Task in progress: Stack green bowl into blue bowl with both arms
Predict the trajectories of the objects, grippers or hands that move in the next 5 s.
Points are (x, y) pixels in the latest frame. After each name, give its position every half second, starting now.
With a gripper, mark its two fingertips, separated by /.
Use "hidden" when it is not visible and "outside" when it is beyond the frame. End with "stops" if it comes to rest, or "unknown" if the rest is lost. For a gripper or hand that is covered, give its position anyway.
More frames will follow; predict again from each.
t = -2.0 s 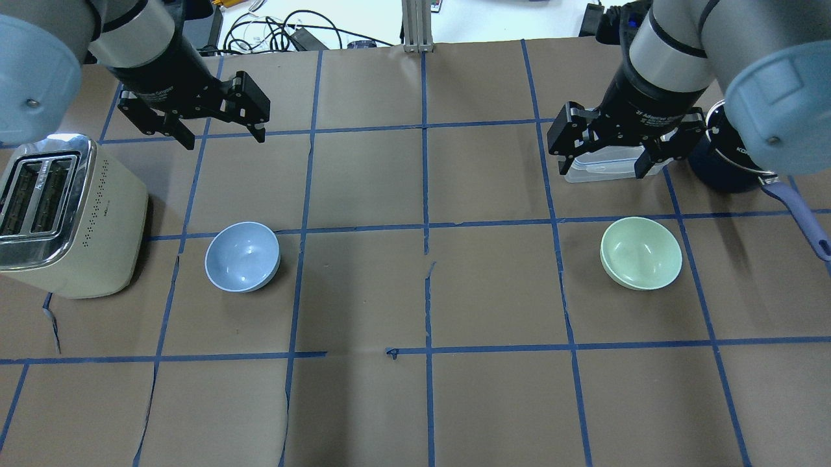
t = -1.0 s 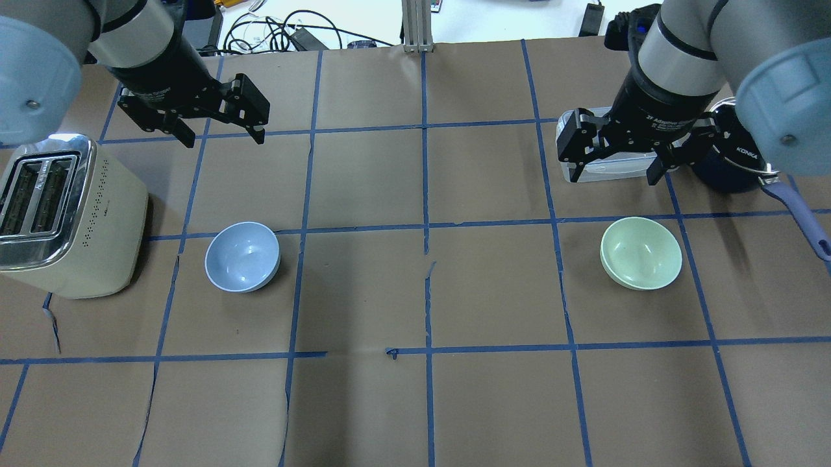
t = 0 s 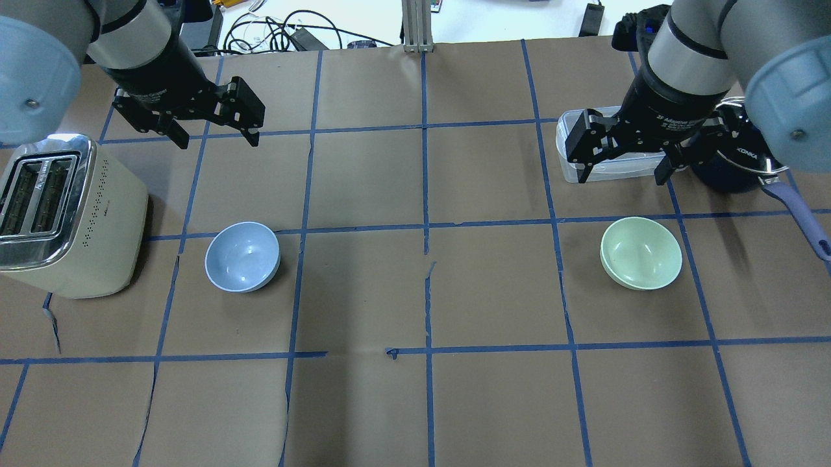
blue bowl: (243, 257) (243, 257) (243, 257) (243, 257) (243, 257) (252, 257) (300, 243) (397, 217) (422, 202) (431, 200) (431, 200)
green bowl: (641, 253) (641, 253) (641, 253) (641, 253) (641, 253) (641, 253) (641, 253) (641, 253) (641, 255) (659, 275) (665, 259)
robot's left gripper: (185, 146)/(251, 143) (182, 146)/(248, 145) (170, 169)/(229, 169) (164, 231)/(213, 233) (182, 256)/(227, 257) (213, 264)/(223, 264) (264, 252)/(266, 251) (363, 233)/(365, 232) (392, 214)/(394, 214) (400, 211)/(403, 210) (371, 183)/(402, 175)
robot's right gripper: (582, 177)/(653, 180) (582, 178)/(653, 180) (608, 180)/(678, 183) (618, 204)/(682, 206) (607, 236)/(661, 225) (597, 249)/(642, 230) (593, 267)/(637, 248) (603, 283)/(643, 268) (605, 292)/(639, 280) (618, 292)/(623, 290) (623, 275)/(626, 274)

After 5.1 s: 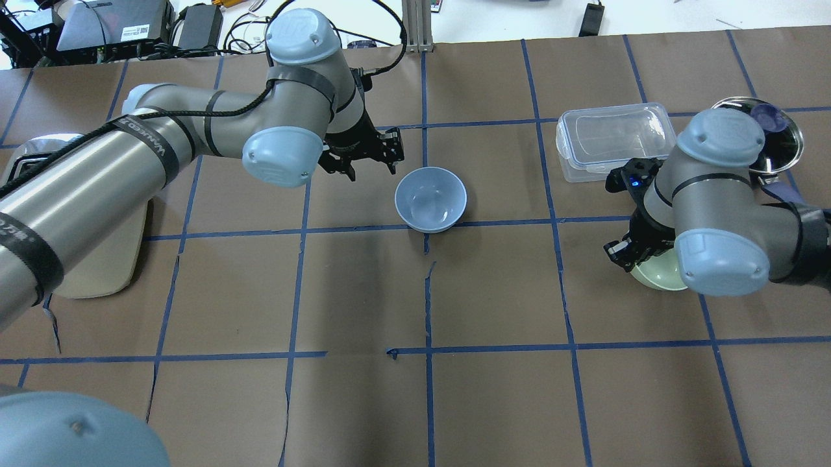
green bowl: (666, 256) (646, 227) (580, 203) (501, 182) (464, 180) (449, 180) (440, 187) (430, 195) stops
robot's left gripper: (359, 178)/(394, 171) (261, 156)/(307, 156) (187, 153)/(243, 155) stops
robot's right gripper: (625, 269)/(628, 268) (608, 231)/(611, 231) (532, 209)/(535, 210) (460, 178)/(463, 179) (427, 176)/(429, 177) (414, 176)/(417, 176) (401, 183)/(403, 184) (396, 178)/(415, 183) (430, 139)/(481, 145) (533, 118)/(594, 117) (574, 157)/(640, 157)

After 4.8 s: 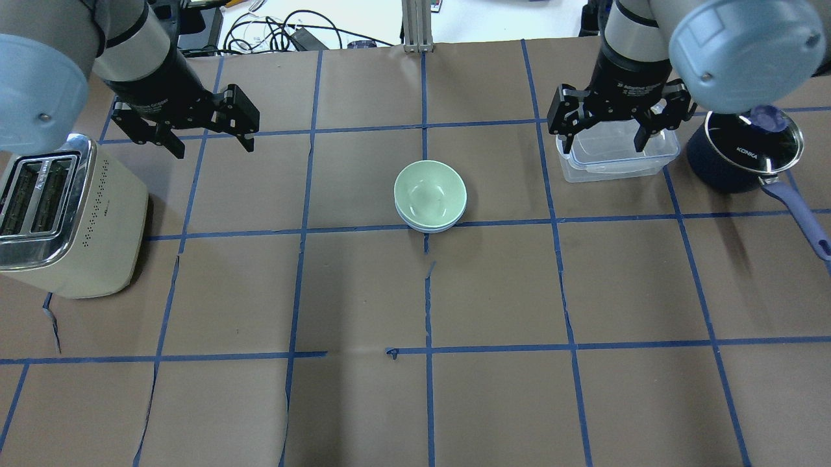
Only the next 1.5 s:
robot's left gripper: (181, 155)/(246, 149) (182, 155)/(247, 149) (183, 154)/(249, 147) (200, 153)/(266, 149)
robot's right gripper: (566, 147)/(631, 145) (574, 162)/(641, 164) (575, 167)/(644, 170) (575, 171)/(644, 174)

